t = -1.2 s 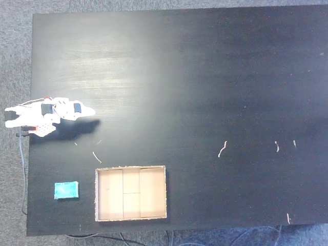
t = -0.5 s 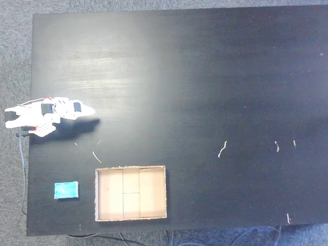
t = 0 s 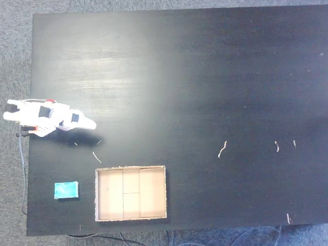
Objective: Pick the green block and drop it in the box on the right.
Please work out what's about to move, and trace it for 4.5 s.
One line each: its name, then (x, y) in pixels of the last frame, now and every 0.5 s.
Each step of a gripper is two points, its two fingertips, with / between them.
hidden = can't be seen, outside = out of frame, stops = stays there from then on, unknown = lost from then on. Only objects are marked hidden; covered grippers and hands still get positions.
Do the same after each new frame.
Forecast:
turquoise green block: (67, 190) (67, 190) (70, 191) (79, 192) (90, 193) (112, 195) (135, 196) (143, 197) stops
gripper: (96, 125)/(96, 125) (62, 173)/(41, 177) (68, 179)/(50, 184) (73, 180)/(65, 183) (107, 192)/(100, 198) (122, 189)/(108, 205) (103, 111)/(103, 111) (95, 106)/(95, 106) stops

